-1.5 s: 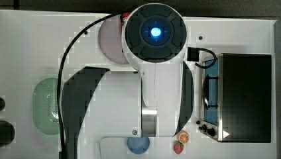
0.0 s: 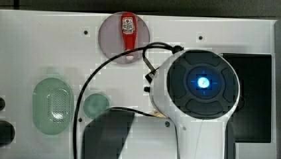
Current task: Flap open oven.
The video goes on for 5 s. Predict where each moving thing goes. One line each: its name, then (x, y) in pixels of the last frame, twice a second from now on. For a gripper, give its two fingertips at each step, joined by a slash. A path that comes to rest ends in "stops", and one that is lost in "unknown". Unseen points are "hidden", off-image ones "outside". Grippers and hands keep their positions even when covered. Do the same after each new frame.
blue oven door with black handle: hidden (211, 92) (211, 92) (211, 92) (211, 92) (211, 92) (210, 92) (205, 92) (196, 91) (187, 90) (187, 90)
gripper: (167, 101)/(160, 92) (189, 104)/(181, 99) (226, 102)/(218, 99) (229, 99)/(222, 98) (218, 98)/(210, 97) (220, 94)/(212, 93) (218, 94)/(211, 94) (205, 91)/(197, 91) (188, 88)/(182, 89) (170, 94)/(165, 95) (168, 95)/(163, 95)

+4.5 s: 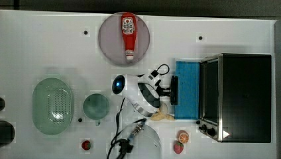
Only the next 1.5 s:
gripper: (170, 94)/(166, 95) (168, 95)/(163, 95) (161, 90)/(156, 88) (154, 82)/(148, 76)

